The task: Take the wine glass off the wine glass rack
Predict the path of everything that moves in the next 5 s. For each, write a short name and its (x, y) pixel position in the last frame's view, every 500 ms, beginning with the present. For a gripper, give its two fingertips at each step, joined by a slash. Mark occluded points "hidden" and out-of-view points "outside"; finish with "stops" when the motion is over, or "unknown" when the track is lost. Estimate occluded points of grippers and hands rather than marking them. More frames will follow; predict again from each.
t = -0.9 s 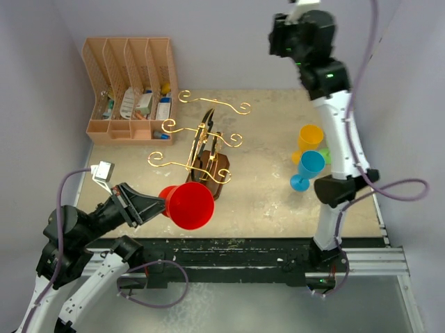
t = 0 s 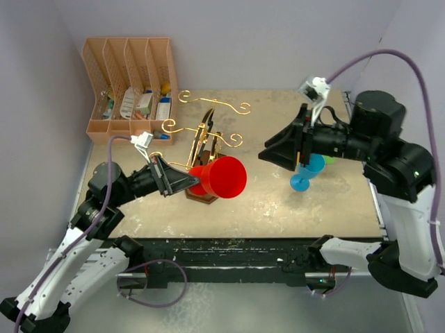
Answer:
red wine glass: (219, 178) (229, 169) (227, 169) (230, 166) (233, 163) (249, 152) (278, 158) (275, 182) (276, 172) (279, 167) (280, 167)
robot's left gripper: (200, 179)/(200, 179) (207, 171)/(207, 171) (206, 171)/(206, 171) (208, 170)/(208, 170) (210, 167)/(210, 167) (206, 166)/(211, 164) (189, 164)/(195, 166) (175, 163)/(183, 167) (165, 167)/(174, 172) (158, 171)/(167, 175) (153, 172)/(166, 178)
robot's right gripper: (258, 151)/(264, 142) (248, 150)/(254, 142) (258, 149)/(264, 140) (256, 154)/(261, 145) (247, 151)/(252, 145) (266, 141)/(266, 141) (297, 150)/(297, 150) (291, 176)/(292, 176) (291, 167)/(291, 167) (293, 163)/(293, 163) (289, 159)/(298, 160)

